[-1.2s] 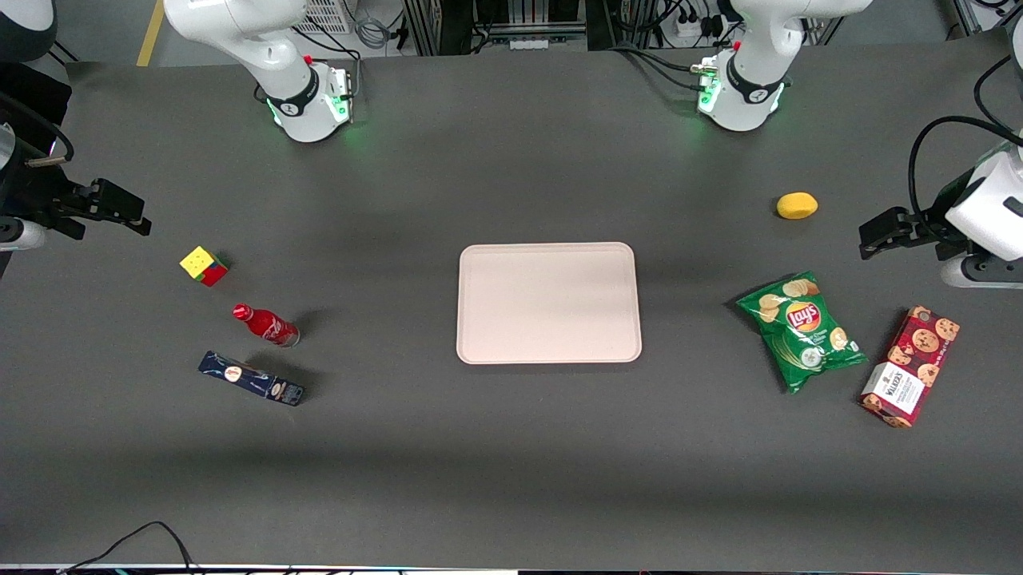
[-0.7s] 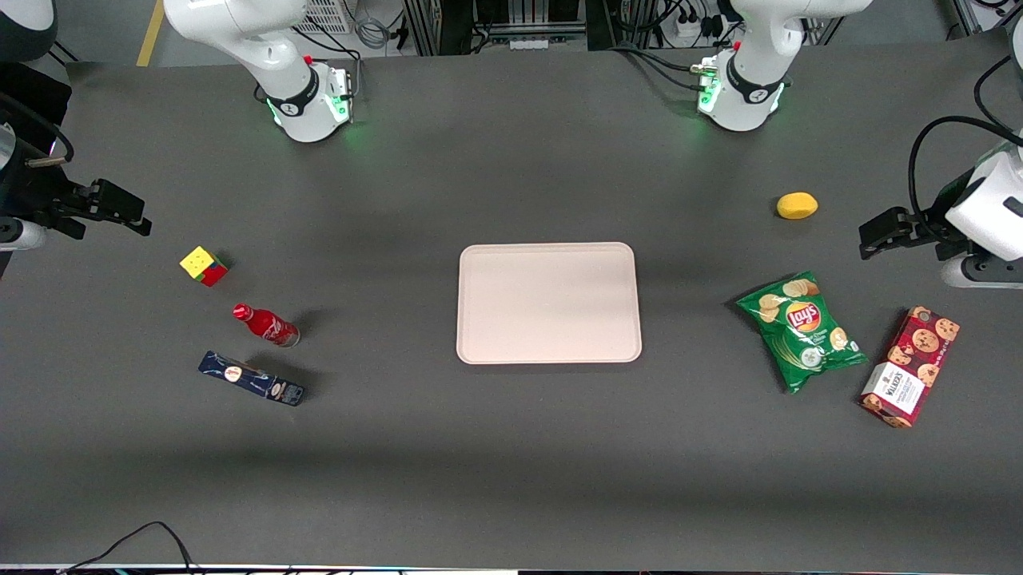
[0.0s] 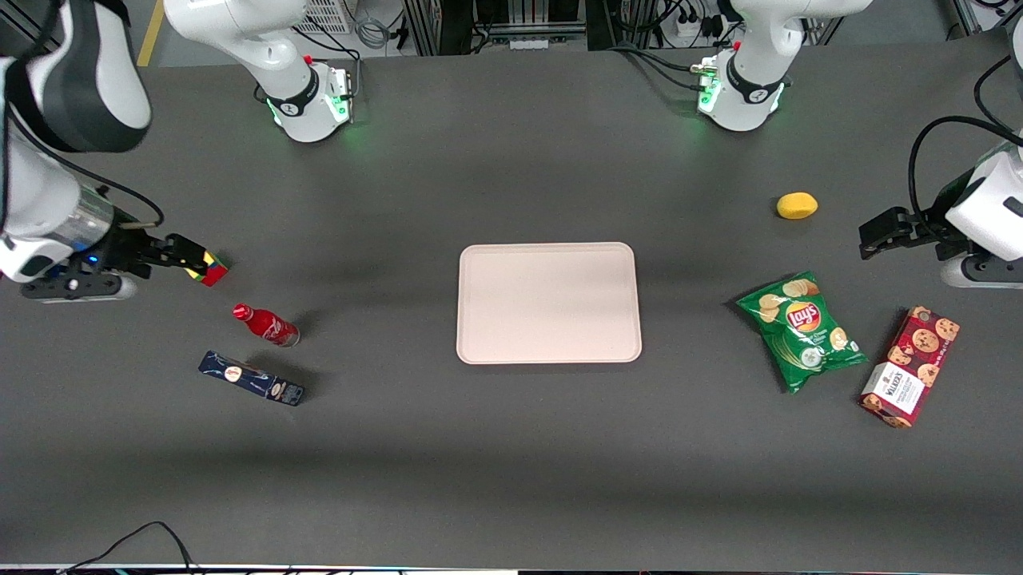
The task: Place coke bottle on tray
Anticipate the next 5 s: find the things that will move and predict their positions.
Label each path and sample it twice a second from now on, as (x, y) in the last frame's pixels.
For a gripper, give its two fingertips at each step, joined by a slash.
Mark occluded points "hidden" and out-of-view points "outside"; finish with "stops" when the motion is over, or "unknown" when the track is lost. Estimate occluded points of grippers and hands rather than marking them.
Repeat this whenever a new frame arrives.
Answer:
red coke bottle: (267, 326) (267, 326) (267, 326) (267, 326) (267, 326) (267, 326) (271, 322) (282, 311) (293, 300) (370, 283) (446, 280)
gripper: (151, 274)/(203, 271) (192, 296)/(240, 293) (213, 314)/(259, 311) (218, 317)/(261, 314) (224, 318)/(262, 316) (231, 318)/(258, 317) (242, 317)/(258, 316) (239, 309)/(255, 307) (254, 289)/(272, 286) (337, 255)/(357, 252) (443, 261)/(461, 261)

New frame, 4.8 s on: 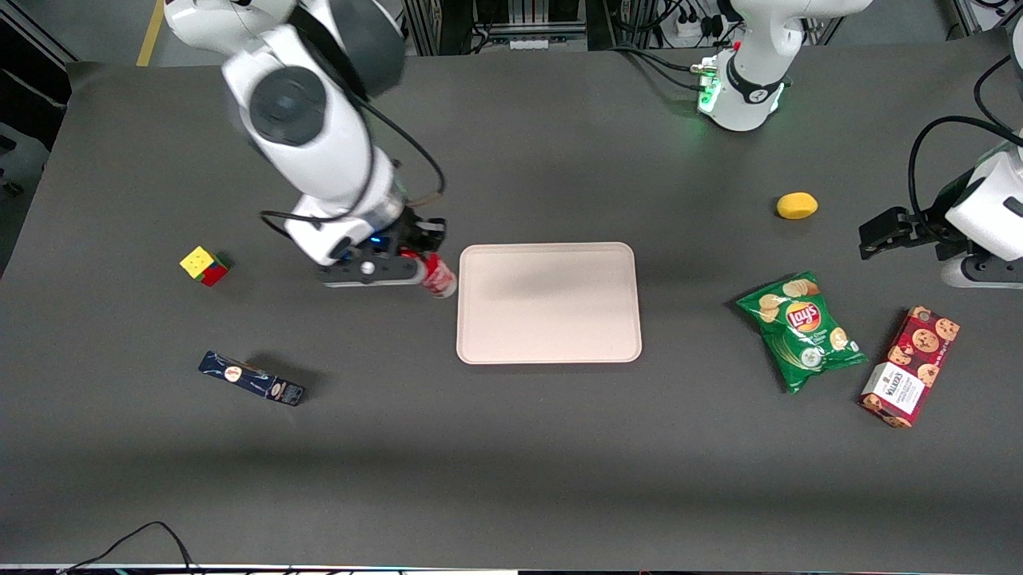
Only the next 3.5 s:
red coke bottle: (432, 272) (470, 293) (478, 305) stops
gripper: (405, 256)/(425, 255) (466, 284)/(484, 285) (472, 297)/(489, 298) (470, 298)/(486, 299) (457, 298)/(494, 302) (407, 307)/(459, 312) (306, 289)/(361, 288) (167, 257)/(222, 258)

